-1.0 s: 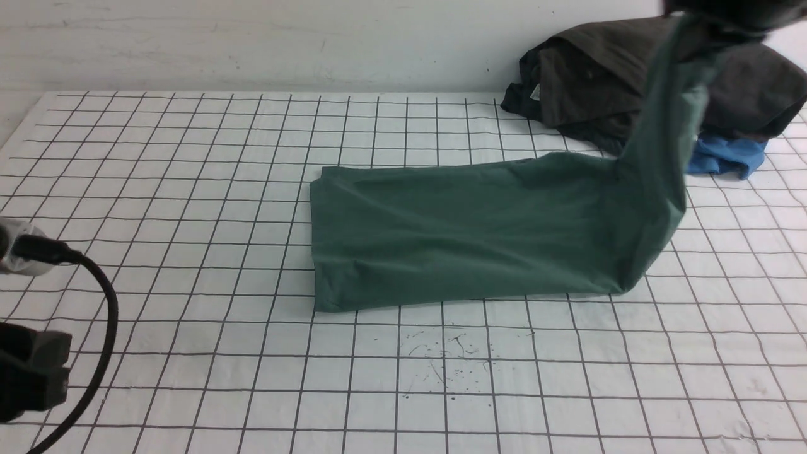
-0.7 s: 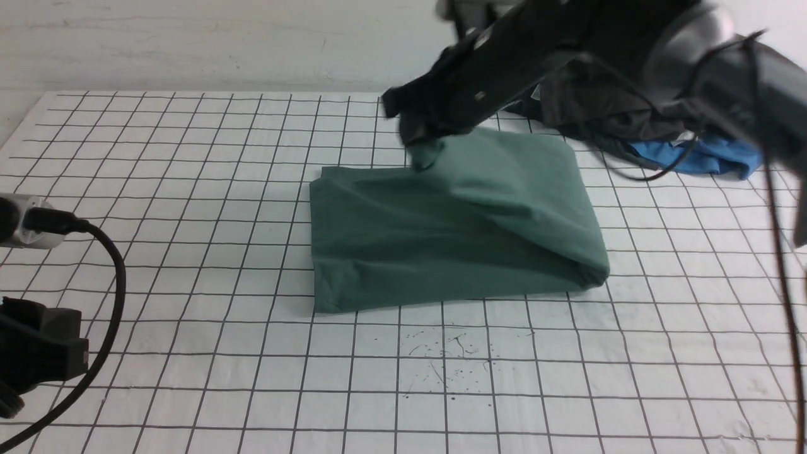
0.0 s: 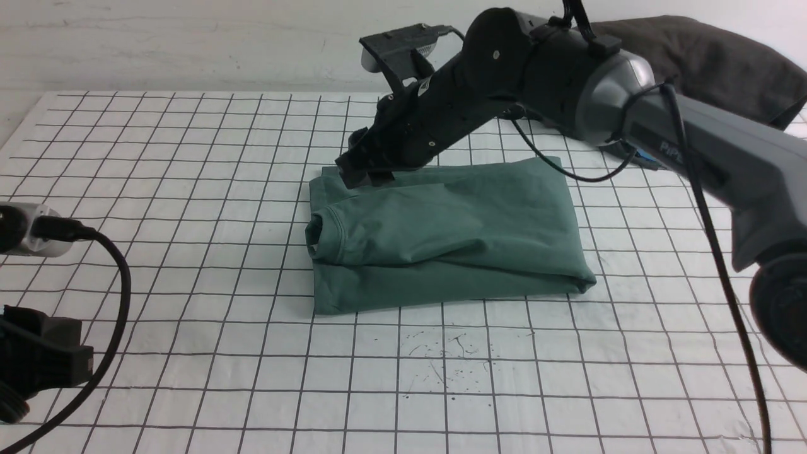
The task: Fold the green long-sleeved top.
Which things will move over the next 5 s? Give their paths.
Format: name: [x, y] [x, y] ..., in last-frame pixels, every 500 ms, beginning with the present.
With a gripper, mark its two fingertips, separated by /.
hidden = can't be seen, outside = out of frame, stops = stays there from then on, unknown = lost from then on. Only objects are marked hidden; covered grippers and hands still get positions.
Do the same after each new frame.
robot's left gripper: [48, 333]/[73, 335] [88, 309]/[110, 316] [61, 327]/[61, 327] [14, 319]/[14, 319] stops
robot's right gripper: [343, 180]/[365, 170] [307, 246]/[307, 246] [515, 103]/[515, 103] [555, 282]/[556, 281] [460, 267]/[460, 267] [594, 87]/[595, 87] [722, 264]/[722, 264] [726, 411]/[726, 411] [800, 437]/[800, 437] outside outside

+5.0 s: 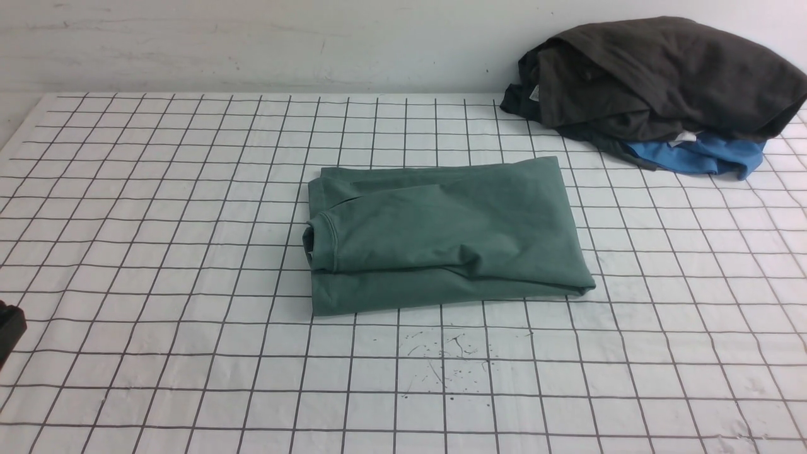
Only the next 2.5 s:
robot's left gripper: [12, 317]/[12, 317] outside outside stops

